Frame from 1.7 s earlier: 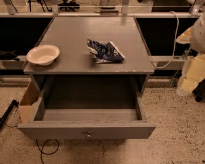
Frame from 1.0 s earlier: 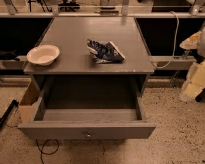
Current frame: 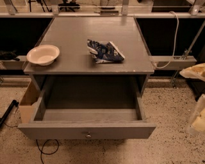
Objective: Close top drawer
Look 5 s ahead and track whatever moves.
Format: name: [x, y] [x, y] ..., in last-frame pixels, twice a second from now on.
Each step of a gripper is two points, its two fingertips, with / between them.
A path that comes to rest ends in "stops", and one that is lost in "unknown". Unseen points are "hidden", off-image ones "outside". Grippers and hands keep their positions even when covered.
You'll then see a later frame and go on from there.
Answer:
robot gripper with yellow fingers: [180, 73]/[190, 132] [176, 84]/[184, 143] [167, 96]/[172, 153] [159, 100]/[159, 155] [151, 106]/[149, 151] [141, 126]/[140, 139] [135, 135]/[135, 137] [133, 136]/[134, 138] [143, 129]/[143, 131] [146, 127]/[146, 129] [145, 127]/[146, 129]

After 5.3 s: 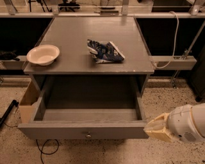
robot gripper with yellow fingers: [144, 128]/[144, 130] [134, 134]/[135, 136] [126, 137]/[126, 139] [123, 136]/[123, 138] [122, 134]/[123, 136] [118, 133]/[118, 135] [111, 131]/[112, 133] [113, 134]/[114, 136] [115, 143]/[116, 144] [114, 141]/[115, 143] [112, 136]/[113, 138]

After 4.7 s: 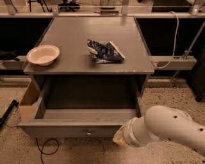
grey wooden top drawer: [89, 105] [89, 105] [89, 105] [89, 105] [89, 101] [89, 96] [89, 94] stops
robot gripper with yellow fingers: [113, 139]/[113, 141] [112, 135]/[112, 137] [112, 134]/[112, 136] [112, 131]/[111, 139] [114, 120]/[107, 152] [111, 110]/[102, 147] [109, 109]/[101, 142] [106, 113]/[101, 134] [103, 121]/[103, 123] [105, 116]/[105, 118] [106, 112]/[106, 113]

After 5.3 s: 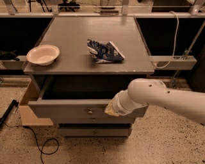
grey wooden top drawer: [89, 94] [89, 94] [89, 94] [90, 92] [90, 90] [90, 89] stops
robot gripper with yellow fingers: [105, 111]/[105, 112] [102, 109]/[102, 111] [105, 110]/[105, 111] [104, 107]/[104, 108] [102, 103]/[102, 105] [101, 101]/[101, 103] [101, 101]/[101, 103] [102, 98]/[101, 109] [103, 96]/[100, 113] [103, 96]/[101, 113] [102, 101]/[101, 105]

